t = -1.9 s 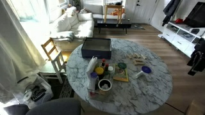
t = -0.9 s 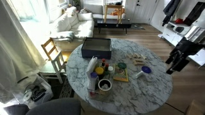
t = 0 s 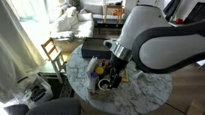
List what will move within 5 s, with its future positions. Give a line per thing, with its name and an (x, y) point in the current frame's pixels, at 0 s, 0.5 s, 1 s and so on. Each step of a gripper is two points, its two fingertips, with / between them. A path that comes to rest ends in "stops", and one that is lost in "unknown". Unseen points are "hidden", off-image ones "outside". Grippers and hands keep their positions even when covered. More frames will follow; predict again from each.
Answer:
open tin can with orange label: (105, 87) (105, 87) (105, 87) (105, 87) (105, 87) (105, 87) (104, 87) (104, 81) (112, 72) (119, 79) (126, 85)
gripper: (107, 74)/(109, 87) (107, 73)/(109, 86) (110, 73)/(110, 85) (111, 77)/(109, 88) (109, 77)/(106, 86) (108, 80)/(106, 84) (107, 80)/(106, 81) (106, 73)/(105, 75) (115, 64)/(114, 65) (131, 70)/(131, 71) (134, 78)/(134, 79)

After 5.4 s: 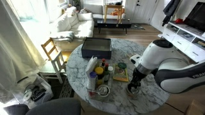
open tin can with green label: (103, 92) (103, 92) (103, 92) (103, 92) (103, 92) (103, 92) (103, 92) (104, 92) (104, 92) (104, 89) (105, 84)
gripper: (132, 82)/(132, 84) (131, 84)/(131, 86) (124, 72)/(124, 80) (111, 69)/(110, 81) (106, 74)/(105, 85) (106, 80)/(106, 87) (107, 82)/(106, 91) (107, 86)/(106, 90) (106, 86)/(106, 87) (106, 82)/(106, 83) (107, 78)/(107, 79)

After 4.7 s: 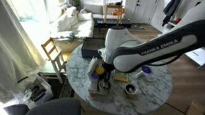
open tin can with green label: (105, 87) (106, 82) (111, 73) (121, 77) (133, 86) (135, 88) (134, 87) (133, 87) stops
gripper: (106, 80)/(106, 81) (107, 75)/(107, 76) (111, 64)/(111, 65) (126, 67)/(126, 68) (137, 78)/(137, 79) (137, 81)/(137, 82) (136, 80)/(136, 81) (136, 80)/(135, 81) (134, 80)/(134, 81) (134, 80)/(134, 81) (134, 76)/(133, 81)

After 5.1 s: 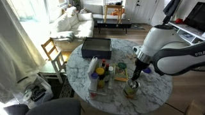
small whitish shaker bottle: (139, 74) (139, 74) (139, 74) (139, 74) (139, 74) (139, 74) (139, 74) (139, 74) (139, 74) (137, 73) (135, 72)
gripper: (135, 75)/(133, 80) (135, 70)/(132, 77) (137, 64)/(131, 71) (145, 60)/(137, 62) (152, 66)/(142, 67) (153, 69)/(143, 70) (150, 69)/(139, 67) (149, 73)/(139, 70) (147, 75)/(140, 71) (143, 74)/(140, 72) (140, 71)/(137, 69)

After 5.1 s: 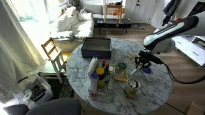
small whitish shaker bottle: (134, 72) (134, 70) (134, 70) (134, 70) (134, 70) (134, 71) (135, 70) (136, 66) (139, 65) (138, 65) (135, 64)
gripper: (140, 70)/(136, 68) (140, 66)/(136, 65) (144, 67)/(136, 65) (143, 71)/(134, 67) (141, 72)/(134, 67) (139, 72)/(135, 69) (139, 71)/(136, 69) (140, 65)/(137, 63) (143, 63)/(139, 62) (143, 63)/(139, 62) (140, 61)/(136, 60)

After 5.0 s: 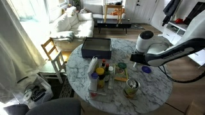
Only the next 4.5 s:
small whitish shaker bottle: (135, 64) (132, 61) (130, 61) (129, 61) (126, 59) (124, 59) (123, 59) stops
gripper: (140, 61)/(136, 60) (136, 59)/(132, 58) (133, 57)/(130, 57) (131, 57)/(127, 57) (128, 54)/(125, 55) (125, 55)/(122, 56) (125, 53)/(122, 54) (124, 55)/(121, 56) (125, 56)/(118, 56) (128, 54)/(120, 55)

